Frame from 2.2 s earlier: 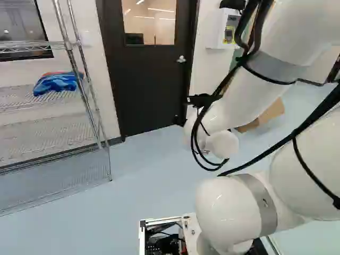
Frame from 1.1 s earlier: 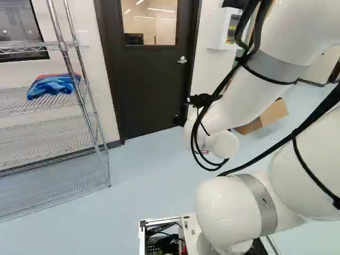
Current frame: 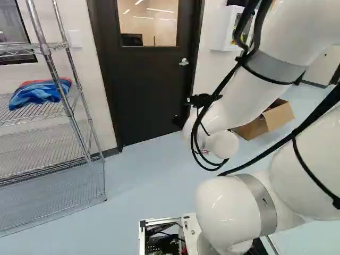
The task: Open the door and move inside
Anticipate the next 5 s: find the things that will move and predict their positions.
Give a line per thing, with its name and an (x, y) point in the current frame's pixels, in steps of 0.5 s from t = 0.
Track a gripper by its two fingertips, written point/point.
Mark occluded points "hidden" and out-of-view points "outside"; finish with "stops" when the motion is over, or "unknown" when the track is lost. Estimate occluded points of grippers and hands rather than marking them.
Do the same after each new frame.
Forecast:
dark door with window: (148, 69) (146, 70) (143, 72) (138, 73) (136, 75) (141, 77) (141, 79) (142, 81) (141, 83) (139, 85) (139, 86)

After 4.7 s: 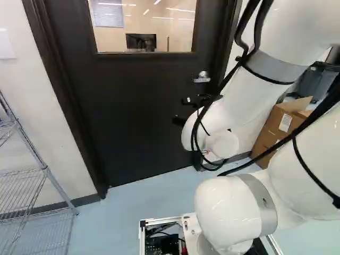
robot's right gripper: (176, 116)/(199, 114) (176, 112)/(198, 111) (175, 103)/(197, 102) (174, 94)/(196, 94) (173, 87)/(195, 87) (174, 79)/(195, 79) (174, 72)/(195, 73) (175, 71)/(195, 72) (174, 75)/(194, 75) (174, 81)/(194, 81) (174, 87)/(193, 87)

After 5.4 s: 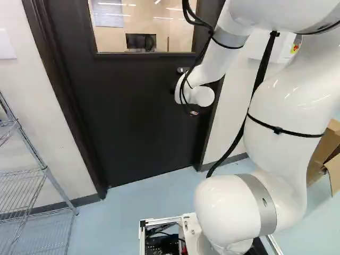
robot's right gripper: (174, 90)/(193, 90) (177, 90)/(198, 90) (179, 85)/(200, 85) (180, 79)/(201, 79) (182, 72)/(204, 73) (183, 73)/(204, 74) (182, 78)/(202, 79) (181, 84)/(200, 84) (181, 89)/(200, 89) (181, 89)/(200, 91) (184, 87)/(201, 91)

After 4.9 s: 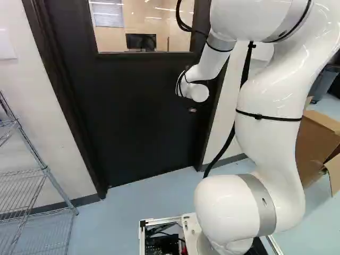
dark door with window: (138, 84) (136, 83) (133, 82) (131, 81) (128, 80) (126, 79) stops
robot's right gripper: (183, 87)/(201, 91) (181, 85)/(198, 90) (177, 83)/(193, 88) (169, 83)/(186, 86) (159, 86)/(175, 86) (156, 85)/(172, 85) (156, 85)/(172, 85) (158, 87)/(174, 87) (159, 89)/(176, 89) (161, 90)/(178, 90) (162, 92)/(181, 90)

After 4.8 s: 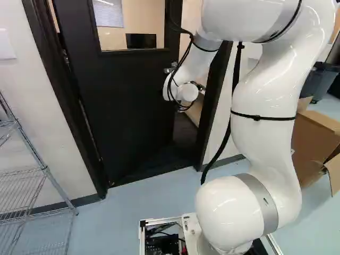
dark door with window: (123, 78) (123, 78) (123, 78) (123, 78) (123, 78) (127, 78) (131, 78) (138, 79) (151, 79) (157, 80) (158, 82)
robot's right gripper: (162, 91)/(180, 90) (163, 93)/(182, 91) (166, 96)/(186, 93) (171, 99)/(192, 96) (176, 102)/(198, 99) stops

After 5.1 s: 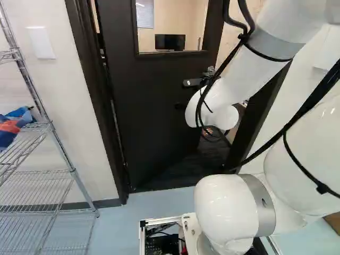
dark door with window: (158, 82) (158, 85) (156, 88) (156, 88) (156, 88) (156, 88) (156, 88) (153, 87) (149, 86) (146, 85) (142, 83)
robot's right gripper: (178, 103)/(199, 100) (178, 103)/(199, 100) (178, 103)/(199, 100) (178, 102)/(200, 100) (181, 99)/(203, 100) (182, 97)/(204, 101) (178, 96)/(199, 99) (173, 94)/(193, 97) (169, 93)/(188, 96) (164, 92)/(184, 94) (160, 90)/(179, 93)

